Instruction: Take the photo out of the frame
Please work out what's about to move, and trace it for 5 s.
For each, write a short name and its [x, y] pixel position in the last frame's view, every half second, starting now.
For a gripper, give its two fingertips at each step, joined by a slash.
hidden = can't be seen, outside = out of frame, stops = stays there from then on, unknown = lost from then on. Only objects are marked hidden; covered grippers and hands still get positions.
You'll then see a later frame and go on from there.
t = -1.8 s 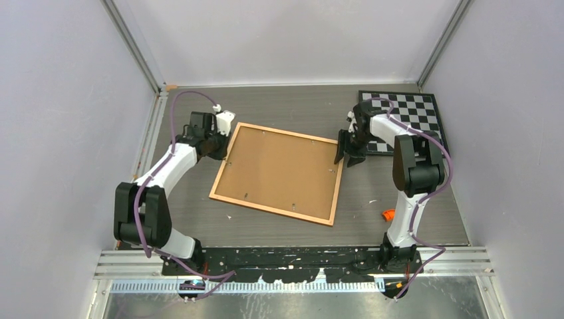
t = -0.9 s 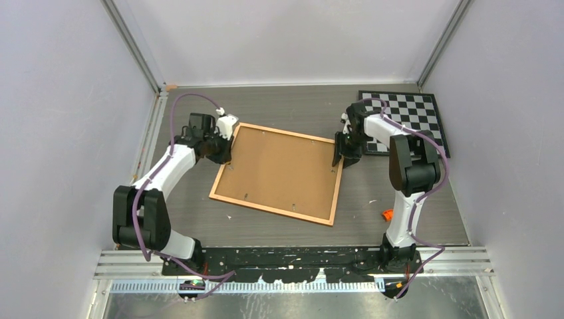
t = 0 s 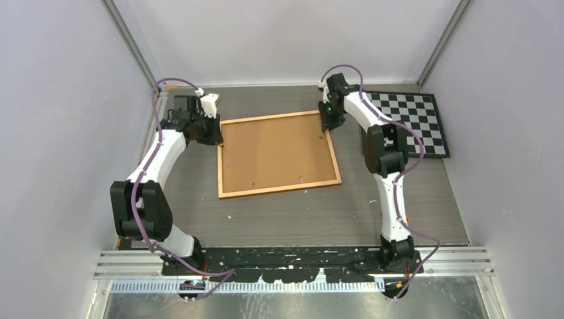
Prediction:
wooden picture frame with photo: [275, 152] [275, 151] [274, 151] [285, 169] [286, 170] [279, 156] [278, 156] [275, 162] stops
orange-handled screwdriver: [219, 143] [219, 137] [219, 137] [219, 138] [220, 146] [225, 151] [232, 142] [232, 142] [231, 144] [229, 146] [225, 149]
robot's left gripper: [218, 139]/[221, 140] [217, 133]/[221, 134] [217, 134]/[221, 134] [217, 134]/[220, 135] [220, 140]/[223, 140] [228, 149]/[231, 152] [233, 137]/[236, 139] [234, 135]/[236, 138] [234, 137]/[236, 140] [232, 139]/[234, 142] [229, 142]/[230, 145]
robot's right gripper: [324, 130]/[330, 129] [323, 142]/[336, 142] [329, 152]/[331, 151] [341, 153]/[342, 153] [327, 139]/[328, 138] [320, 125]/[328, 120] [322, 129]/[326, 127] [322, 141]/[325, 140] stops

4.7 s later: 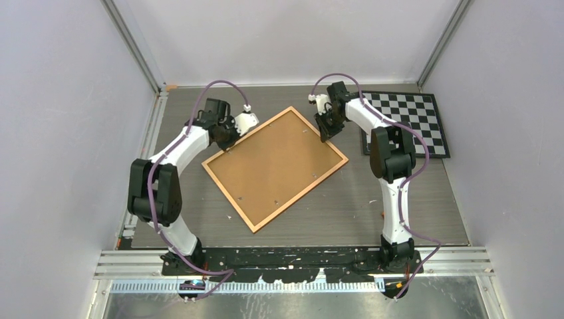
wooden picture frame with photo: [274, 164] [274, 164] [274, 164] [274, 164] [274, 164] [274, 164] [274, 164] [274, 164] [274, 164] [270, 158] [266, 152]
robot's right gripper: [322, 141]/[325, 140] [322, 141]/[325, 140] [322, 141]/[325, 140] [322, 141]/[325, 140] [322, 141]/[325, 140] [322, 141]/[325, 140] [322, 141]/[325, 140] [322, 145]/[332, 142] [340, 156]/[355, 158] [335, 163]/[350, 172] [324, 139]/[334, 145]

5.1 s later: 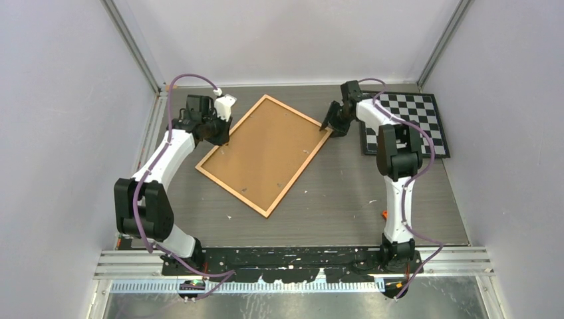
wooden picture frame with photo: [265, 151] [267, 152] [269, 153] [271, 159] [273, 165] [274, 170] stops
orange-handled screwdriver: [225, 144] [225, 144] [225, 144] [229, 142] [234, 140] [237, 138] [236, 137] [236, 139] [236, 140] stops
robot's left gripper: [225, 137]/[228, 139] [225, 137]/[228, 139] [224, 137]/[227, 139] [230, 138]/[233, 140] [240, 132]/[243, 134] [241, 129]/[244, 132] [240, 129]/[242, 131] [239, 131]/[241, 134] [239, 136]/[241, 139] [241, 136]/[243, 139] [245, 134]/[247, 136]
robot's right gripper: [321, 130]/[331, 136] [314, 143]/[326, 148] [324, 147]/[325, 147] [331, 143]/[333, 144] [318, 140]/[321, 140] [317, 144]/[319, 144] stops

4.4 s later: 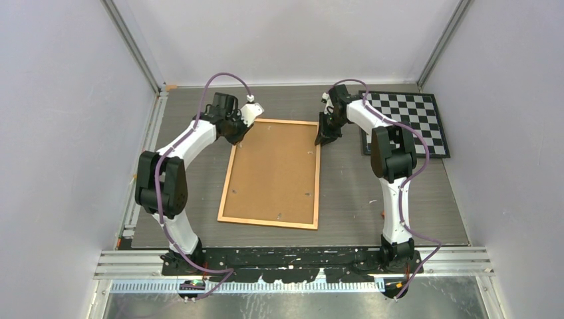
orange-handled screwdriver: [237, 142] [240, 141] [239, 141] [239, 141] [245, 137] [256, 132] [266, 134] [271, 136] [305, 127] [340, 122] [346, 132]
robot's left gripper: [240, 136]/[242, 139] [245, 134]/[247, 137] [242, 136]/[244, 138] [240, 135]/[242, 137] [242, 134]/[244, 136] [253, 125]/[255, 126] [267, 128]/[269, 129] [273, 130]/[275, 130] [251, 125]/[265, 124] [236, 128]/[253, 137] [253, 177]/[255, 200]
robot's right gripper: [317, 145]/[319, 145] [317, 145]/[319, 145] [317, 145]/[319, 145] [317, 145]/[319, 145] [315, 146]/[322, 146] [306, 133]/[317, 130] [281, 150]/[287, 145] [278, 146]/[280, 145] [294, 138]/[294, 138] [344, 139]/[344, 139] [348, 149]/[348, 149]

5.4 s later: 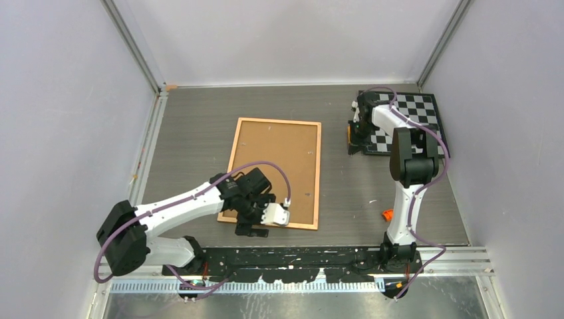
wooden picture frame with photo: [273, 171] [273, 171] [273, 170] [278, 155] [278, 151] [276, 152] [274, 154] [270, 155] [268, 155] [267, 152] [274, 141]
robot's left gripper: [257, 212]/[252, 234] [258, 211]/[255, 230] [260, 215]/[259, 223] [269, 201]/[269, 205] [270, 196]/[270, 199] [270, 196]/[270, 199] [268, 197]/[268, 200] [264, 197]/[265, 201] [263, 198]/[263, 201] [262, 195]/[263, 199] [255, 163]/[264, 187]
robot's right gripper: [351, 154]/[351, 154] [346, 153]/[354, 154] [349, 141]/[365, 142] [346, 124]/[369, 124] [324, 141]/[339, 149] [317, 149]/[328, 161] [306, 141]/[313, 153] [296, 144]/[301, 155] [295, 147]/[300, 157] [294, 149]/[297, 153] [297, 141]/[300, 144]

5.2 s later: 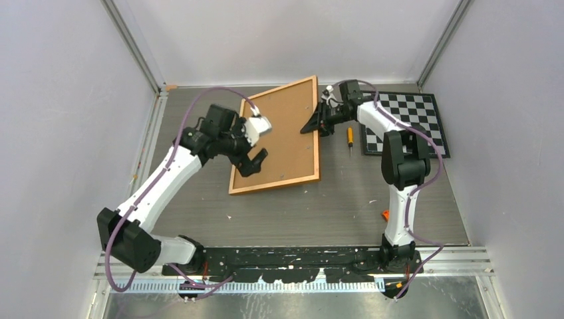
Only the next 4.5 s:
wooden picture frame with photo: [277, 137] [300, 119] [294, 117] [282, 121] [279, 122] [277, 132] [274, 145] [272, 154] stops
robot's left gripper: [246, 147]/[260, 169] [209, 126]/[231, 130] [188, 124]/[211, 120] [167, 123]/[188, 114] [155, 125]/[175, 112] [163, 138]/[181, 125] [168, 147]/[187, 136] [174, 150]/[193, 144] [200, 167]/[216, 179] [221, 184]/[230, 206]
robot's right gripper: [302, 132]/[305, 135] [316, 114]/[320, 115] [307, 105]/[312, 101] [280, 116]/[283, 109] [275, 127]/[276, 120] [276, 152]/[277, 145] [272, 186]/[273, 176] [270, 207]/[271, 182] [284, 134]/[298, 122] [297, 132]/[313, 127]

